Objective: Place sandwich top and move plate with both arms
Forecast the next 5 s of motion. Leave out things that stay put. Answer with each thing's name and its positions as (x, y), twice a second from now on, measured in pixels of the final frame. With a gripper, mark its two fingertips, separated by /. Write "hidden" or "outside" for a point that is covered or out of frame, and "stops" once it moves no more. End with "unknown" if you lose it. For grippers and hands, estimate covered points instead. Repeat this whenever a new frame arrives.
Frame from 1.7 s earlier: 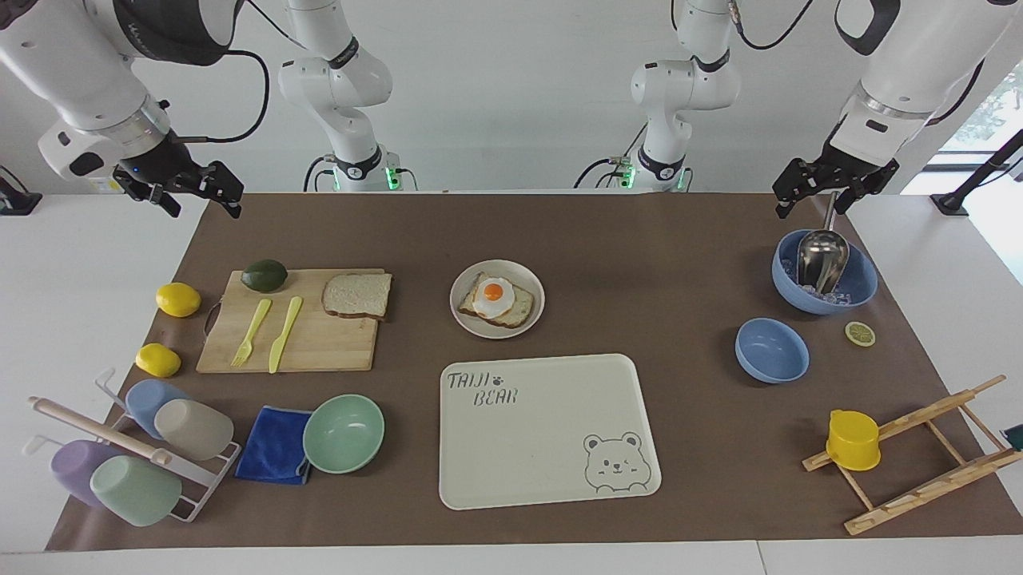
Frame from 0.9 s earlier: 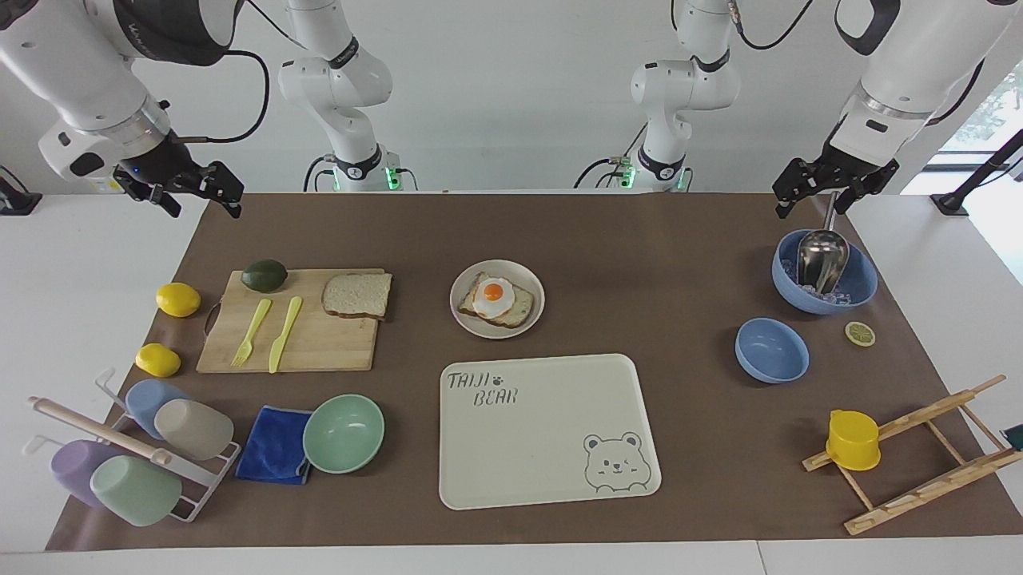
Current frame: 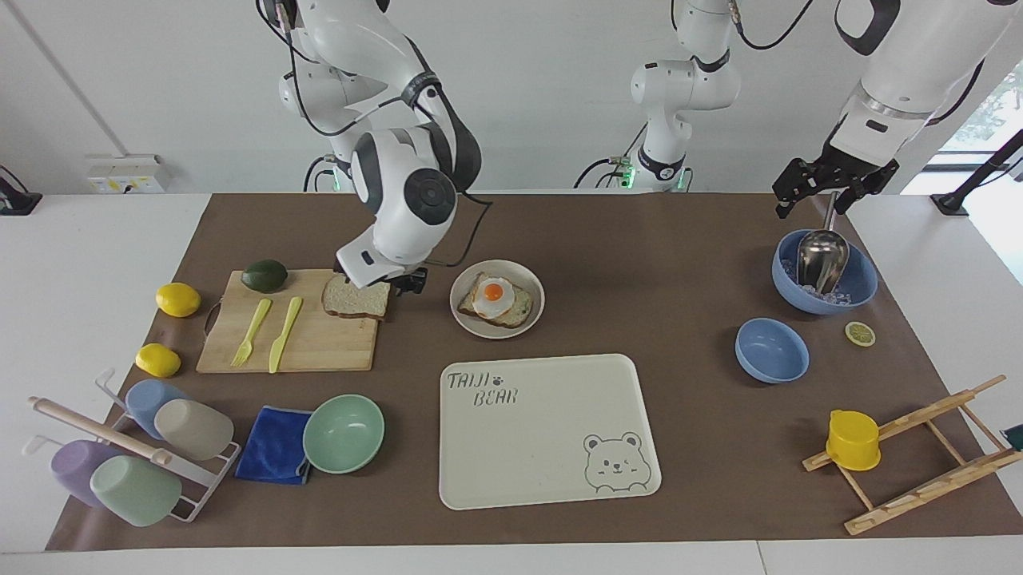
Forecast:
plain bread slice: (356, 294) (356, 294) (356, 294) (356, 294) (356, 294) (356, 294) (357, 291) (378, 286) (437, 279) (464, 286) (476, 294)
robot's right gripper: (350, 279)/(397, 292) (372, 295)/(412, 307) (370, 288)/(407, 299) (372, 286)/(400, 295) (371, 283)/(397, 291) (370, 282)/(394, 289) (375, 282)/(381, 284) (396, 265)/(401, 266) (451, 251)/(455, 252) (471, 267)/(475, 269) (489, 271)/(493, 272)

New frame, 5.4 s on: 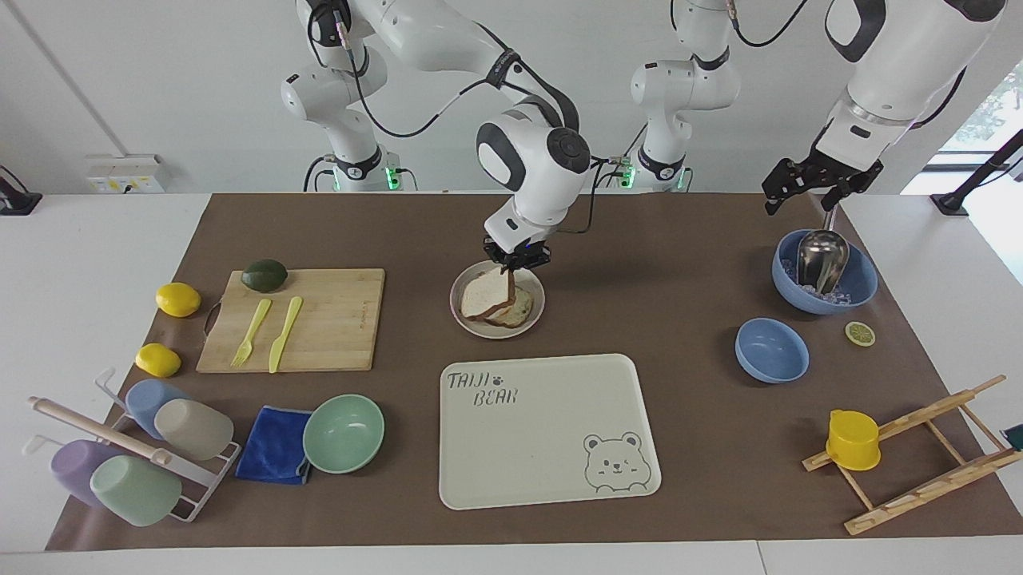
robot's left gripper: (775, 210)/(827, 206) (762, 212)/(811, 209) (746, 221)/(793, 220) (719, 235)/(763, 236) (647, 256)/(688, 258) (563, 289)/(602, 291) (535, 301)/(572, 303) (535, 303)/(571, 304) (530, 299)/(560, 301) (533, 301)/(554, 302) (537, 301)/(546, 302)
robot's right gripper: (504, 271)/(508, 272) (508, 278)/(514, 280) (509, 280)/(538, 285) (410, 280)/(459, 286) (306, 261)/(354, 275) (240, 219)/(289, 231) (236, 223)/(288, 229) (232, 219)/(283, 225) (219, 221)/(270, 226) (216, 220)/(267, 224) (206, 218)/(257, 221)

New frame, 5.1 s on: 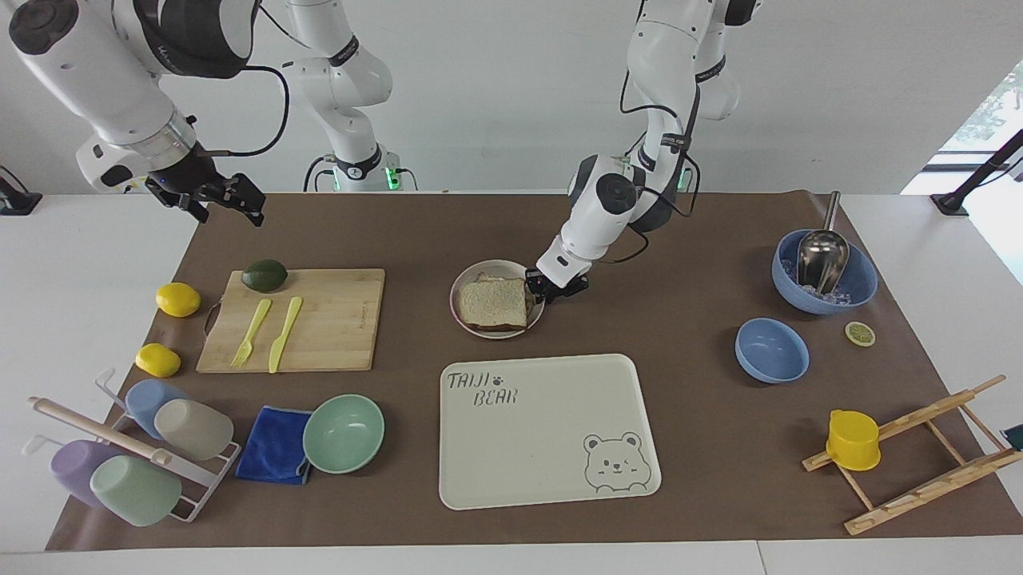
plain bread slice: (494, 302) (492, 303) (518, 322) (549, 360) (549, 405) (540, 417) stops
round white plate: (497, 299) (496, 300) (518, 315) (547, 350) (547, 395) (538, 408) stops
bread slice with fried egg: (496, 300) (494, 302) (517, 318) (545, 353) (546, 399) (536, 411) stops
robot's left gripper: (538, 300)/(542, 301) (538, 300)/(539, 300) (569, 307)/(571, 307) (602, 353)/(604, 353) (590, 395)/(592, 395) (582, 393)/(584, 393) (579, 389)/(610, 385) (674, 346)/(712, 337) (721, 307)/(764, 297) (780, 243)/(825, 235) (771, 194)/(821, 192)

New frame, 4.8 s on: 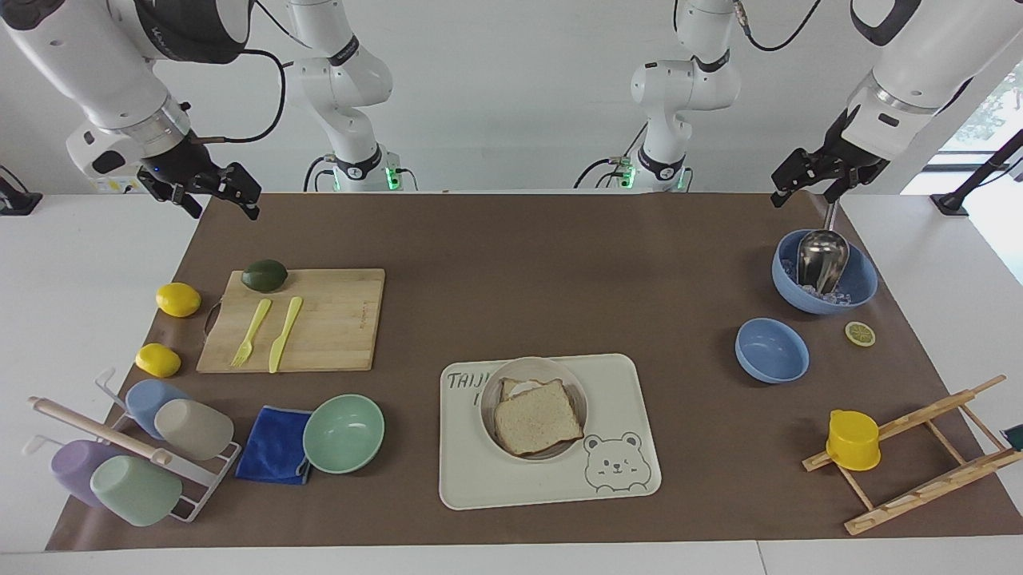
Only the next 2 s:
robot's left gripper: (780, 201)/(830, 197) (760, 193)/(810, 193) (764, 198)/(815, 197) (768, 213)/(819, 212) (766, 212)/(818, 211)

